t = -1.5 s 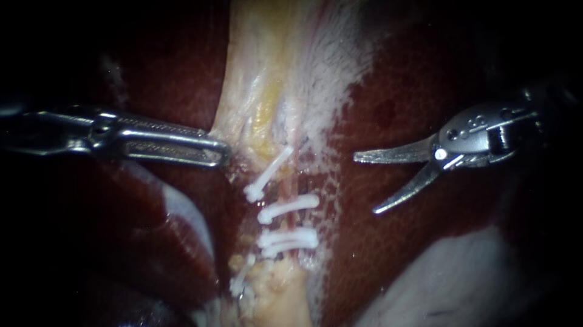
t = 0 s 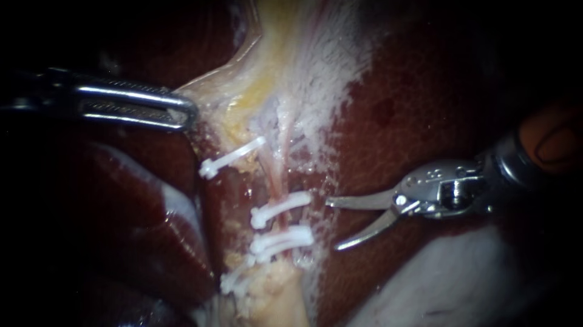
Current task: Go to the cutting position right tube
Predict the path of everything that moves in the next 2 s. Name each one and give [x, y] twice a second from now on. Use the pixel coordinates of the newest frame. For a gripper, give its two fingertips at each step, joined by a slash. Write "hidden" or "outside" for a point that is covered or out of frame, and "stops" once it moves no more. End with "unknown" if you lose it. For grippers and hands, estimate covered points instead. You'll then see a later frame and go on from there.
right gripper: [328, 202]/[336, 248] [308, 198]/[316, 243] [289, 206]/[293, 242] [277, 210]/[276, 240] [267, 212]/[260, 237]

